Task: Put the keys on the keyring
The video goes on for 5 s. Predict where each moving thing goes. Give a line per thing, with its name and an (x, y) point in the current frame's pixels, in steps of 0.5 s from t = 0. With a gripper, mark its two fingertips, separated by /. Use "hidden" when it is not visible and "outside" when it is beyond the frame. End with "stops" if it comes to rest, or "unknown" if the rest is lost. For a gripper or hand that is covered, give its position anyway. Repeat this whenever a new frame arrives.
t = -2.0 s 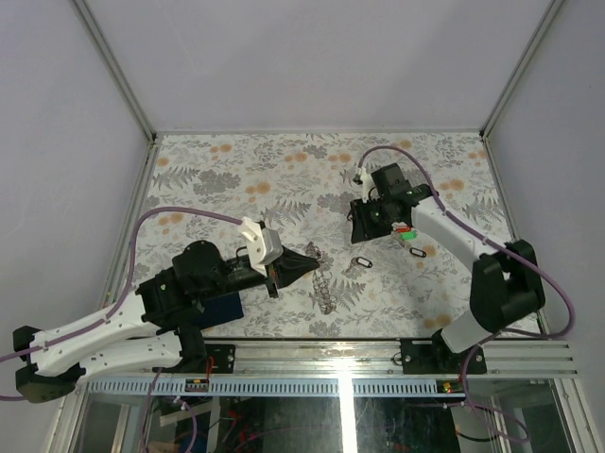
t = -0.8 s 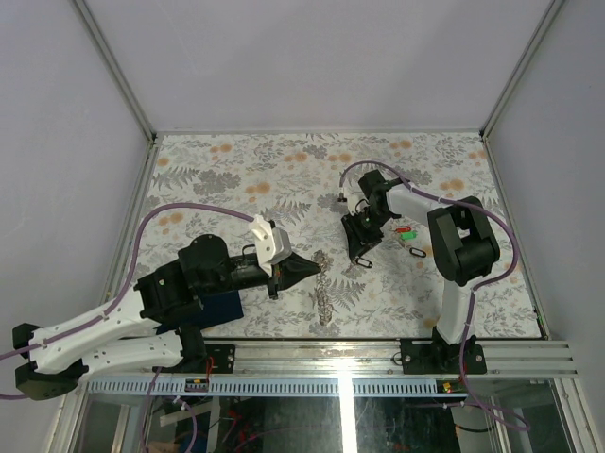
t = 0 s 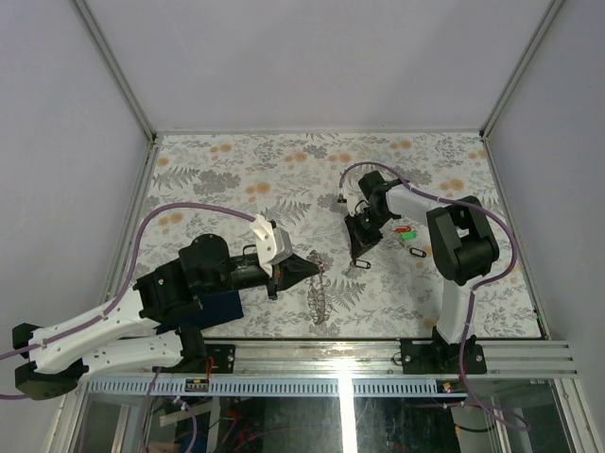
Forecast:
large metal keyring disc with wire loops: (317, 288) (324, 282) (327, 273) (324, 272) (320, 271) (317, 269) (321, 270) (326, 273) (327, 273) stops
key with black-framed white tag: (358, 265) (355, 248) (350, 213) (346, 222) (343, 232) (339, 244) (335, 250) (336, 254) stops
robot's left gripper: (321, 270)/(321, 270) (322, 266)/(322, 267) (330, 255)/(330, 255) (325, 239)/(325, 239) (320, 241)/(320, 242) (322, 248)/(322, 249) (323, 249)/(323, 250) (323, 250)/(323, 250) (326, 251)/(326, 252) stops
robot's right gripper: (354, 258)/(354, 258) (350, 238)/(350, 238) (351, 195)/(351, 195) (342, 208)/(342, 208) (342, 221)/(342, 221) (343, 240)/(343, 240) (338, 248)/(338, 248) (339, 250)/(339, 250) (339, 251)/(339, 251) (336, 248)/(336, 248) (335, 244)/(335, 244)

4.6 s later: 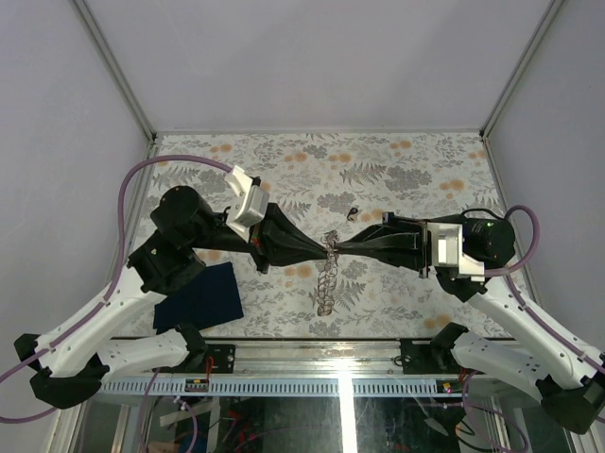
large metal keyring disc with wire loops: (328, 273) (329, 278) (330, 284) (331, 286) (331, 282) (327, 273) (324, 263) (326, 249) (327, 240) (325, 242) (322, 248)
key with black-framed white tag: (336, 254) (338, 257) (341, 261) (342, 264) (340, 259) (337, 250) (334, 241) (334, 234) (334, 231) (327, 231) (320, 232)
robot's left gripper: (329, 252)/(329, 253) (331, 253)/(331, 254) (332, 261)/(332, 261) (333, 264)/(333, 266) (334, 262)/(332, 268) (329, 250)/(327, 263) (307, 214)/(313, 231) (302, 214)/(321, 241) (296, 218)/(318, 243) (283, 201)/(308, 220) (281, 207)/(302, 224)
robot's right gripper: (336, 248)/(336, 248) (335, 244)/(335, 244) (336, 251)/(336, 251) (338, 255)/(338, 255) (339, 259)/(339, 259) (337, 253)/(337, 253) (327, 230)/(327, 230) (327, 216)/(327, 216) (327, 214)/(327, 214) (327, 218)/(327, 218) (323, 220)/(323, 220)

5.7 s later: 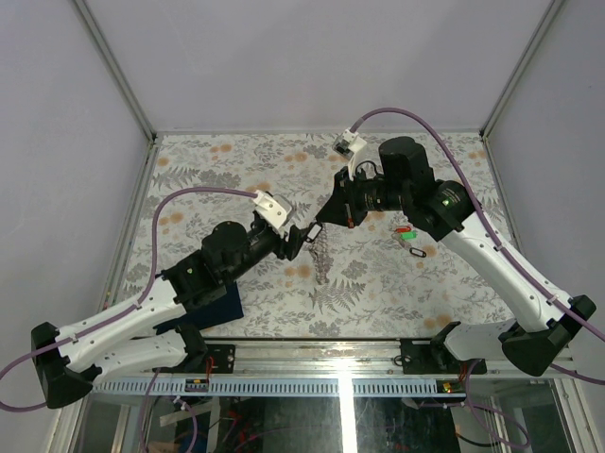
large metal keyring disc with wire loops: (320, 251) (319, 248) (319, 245) (317, 244) (314, 244) (314, 237) (317, 233) (316, 237) (317, 240) (322, 241) (322, 246)
robot's left gripper: (296, 212)/(312, 228) (307, 221)/(317, 232) (310, 219)/(320, 231) (307, 215)/(322, 232) (304, 212)/(321, 229) (303, 208)/(318, 223) (308, 210)/(314, 216) (309, 211)/(312, 214) (314, 215)/(319, 220) (321, 222)/(321, 223) (320, 223)/(320, 224)

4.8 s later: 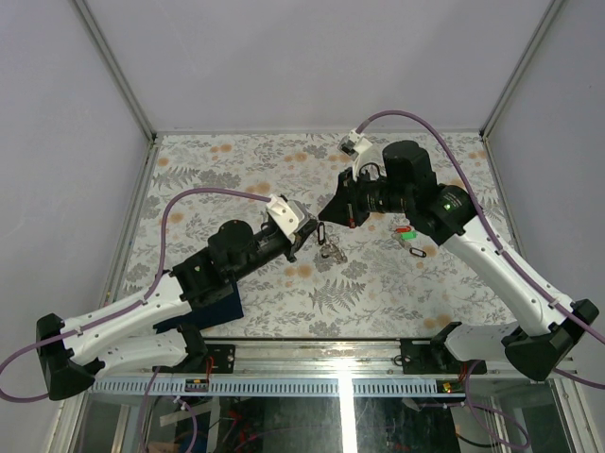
robot's right gripper: (320, 216)/(320, 216) (324, 215)/(324, 215) (328, 217)/(328, 217) (329, 219)/(329, 219) (329, 220)/(336, 214) (327, 229)/(339, 218) (318, 229)/(325, 223) (318, 228)/(321, 226) (319, 229)/(319, 229) (323, 223)/(323, 223) (331, 218)/(334, 215)

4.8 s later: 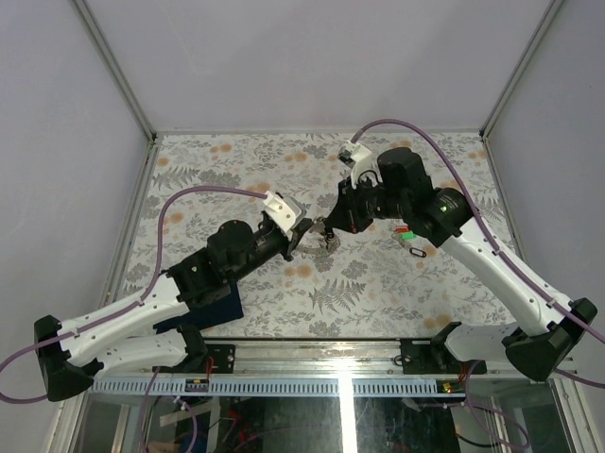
large metal keyring disc with wire loops: (317, 237) (319, 254) (322, 272) (322, 277) (322, 277) (322, 277) (324, 277) (325, 277) (325, 278) (325, 276) (326, 270)
key with black-framed white tag: (327, 235) (329, 256) (330, 278) (331, 284) (331, 284) (331, 284) (332, 283) (332, 283) (331, 284) (332, 287) (334, 291)
black-headed key: (329, 234) (322, 266) (315, 299) (313, 308) (313, 308) (313, 308) (314, 308) (315, 309) (316, 309) (318, 305) (324, 295)
robot's left gripper: (313, 221)/(313, 221) (314, 222)/(314, 222) (313, 223)/(313, 223) (300, 223)/(304, 225) (308, 268)/(318, 277) (314, 289)/(323, 298) (315, 290)/(323, 299) (319, 294)/(321, 296) (320, 295)/(320, 296) (321, 288)/(321, 288) (322, 277)/(322, 277)
robot's right gripper: (327, 222)/(327, 221) (337, 215)/(345, 209) (338, 224)/(347, 214) (345, 248)/(357, 242) (350, 268)/(361, 266) (356, 259)/(367, 258) (356, 259)/(367, 258) (356, 259)/(367, 258) (356, 261)/(368, 260) (352, 264)/(365, 261) (351, 258)/(362, 250)

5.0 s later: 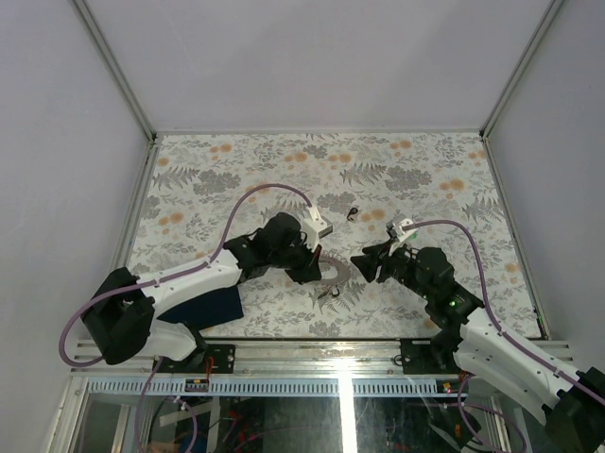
large metal keyring disc with wire loops: (326, 270) (328, 265) (330, 261) (330, 260) (330, 258) (326, 250) (319, 241) stops
black-headed key: (324, 294) (329, 287) (332, 282) hidden hidden hidden (338, 266) stops
robot's left gripper: (321, 276)/(321, 276) (322, 263)/(322, 263) (324, 257)/(324, 257) (325, 256)/(325, 256) (326, 256)/(326, 256) (326, 253)/(326, 253) (319, 245)/(321, 246) (301, 250)/(315, 256) (304, 243)/(319, 249) stops
robot's right gripper: (351, 258)/(362, 249) (340, 266)/(350, 260) (331, 286)/(342, 281) (323, 281)/(339, 276) (320, 272)/(337, 268) (329, 259)/(329, 259) (349, 258)/(351, 258) (345, 283)/(353, 282) (350, 267)/(361, 267) (332, 242)/(340, 241) (334, 250)/(341, 248)

